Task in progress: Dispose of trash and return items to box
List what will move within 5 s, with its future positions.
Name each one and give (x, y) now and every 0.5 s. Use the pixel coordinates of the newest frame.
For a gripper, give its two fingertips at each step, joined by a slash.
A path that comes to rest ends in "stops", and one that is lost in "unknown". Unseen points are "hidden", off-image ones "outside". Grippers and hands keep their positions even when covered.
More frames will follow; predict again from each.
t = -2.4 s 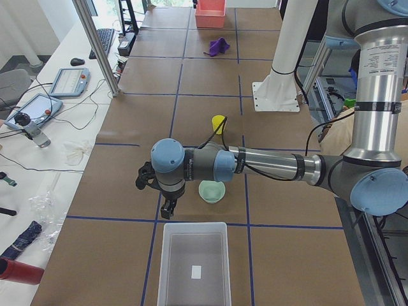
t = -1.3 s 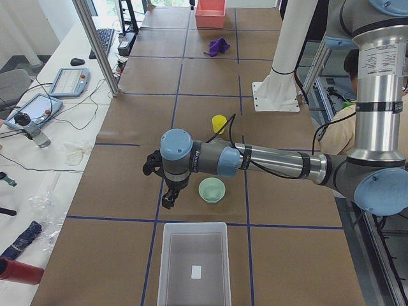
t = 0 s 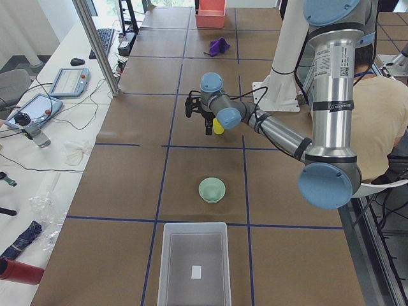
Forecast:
yellow cup: (219, 124) (219, 124) (218, 124) (215, 124) (212, 123) (208, 131) (197, 190) (189, 235) hidden hidden hidden
robot's left gripper: (207, 135)/(208, 119) (221, 132)/(219, 118) (220, 135)/(217, 123) (221, 134)/(219, 126) (220, 119)/(220, 118) (209, 136)/(209, 135) (192, 206)/(192, 205) (183, 248)/(183, 247) (196, 256)/(196, 256) (201, 254)/(201, 251) (193, 248)/(196, 237)
robot's right gripper: (198, 16)/(198, 12) (198, 18)/(198, 14) (198, 19)/(198, 15) (198, 19)/(198, 16) (198, 20)/(198, 16) (198, 20)/(198, 16) (198, 20)/(198, 17) (199, 21)/(199, 18) (200, 23)/(199, 20) stops

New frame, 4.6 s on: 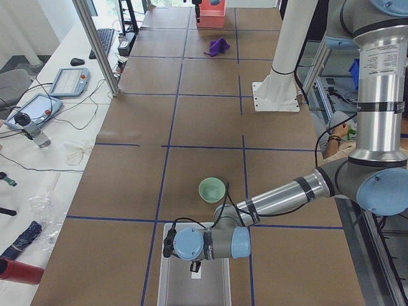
purple cloth: (218, 47) (218, 47) (218, 47) (218, 47) (218, 48) (216, 39) (210, 17) (205, 3) (206, 8) (207, 12) (207, 13)
robot's left gripper: (201, 254)/(201, 251) (189, 246)/(193, 231) (186, 220)/(190, 196) (187, 202)/(192, 179) (187, 199)/(192, 176) (188, 197)/(193, 175) (190, 194)/(195, 172) (191, 191)/(197, 169) (197, 175)/(203, 156) (205, 182)/(208, 164) (212, 184)/(213, 167)
robot's right gripper: (199, 24)/(199, 21) (199, 25)/(198, 22) (207, 35)/(207, 31) (220, 45)/(218, 39) (225, 47)/(221, 41) (222, 43)/(222, 43) (211, 13)/(211, 13) outside outside (203, 2)/outside (197, 2)/outside

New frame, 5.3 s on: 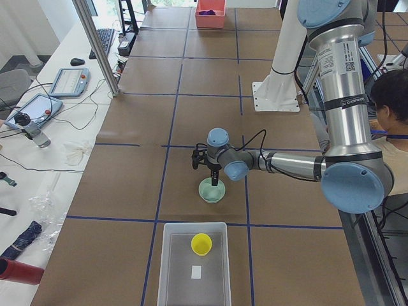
pale green bowl: (212, 190) (213, 188) (207, 190) (200, 192) (194, 204) (189, 250) (184, 293) (186, 292) (188, 292) stops
robot's left gripper: (214, 185)/(214, 169) (214, 184)/(214, 176) (212, 166)/(212, 166) (207, 161)/(207, 160) (195, 198)/(195, 197) (186, 258)/(187, 258) (190, 283)/(191, 283) (193, 283)/(194, 282) (193, 277)/(198, 265) (182, 242)/(190, 219) (198, 191)/(202, 170)

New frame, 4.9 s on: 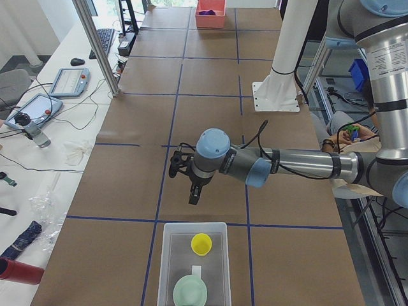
robot's left gripper: (191, 201)/(197, 180) (202, 177)/(207, 157) (196, 200)/(204, 180) (176, 192)/(184, 172) (188, 189)/(194, 169) (193, 185)/(199, 165) (188, 194)/(194, 174) (188, 196)/(193, 176) (192, 201)/(196, 180) (200, 210)/(202, 188) (201, 216)/(202, 193)
robot's right gripper: (199, 2)/outside (199, 5)/(198, 0) (201, 6)/(200, 2) (203, 7)/(202, 2) (204, 8)/(202, 3) (204, 10)/(203, 5) (204, 9)/(203, 5) (204, 9)/(203, 4) (207, 8)/(205, 4) stops

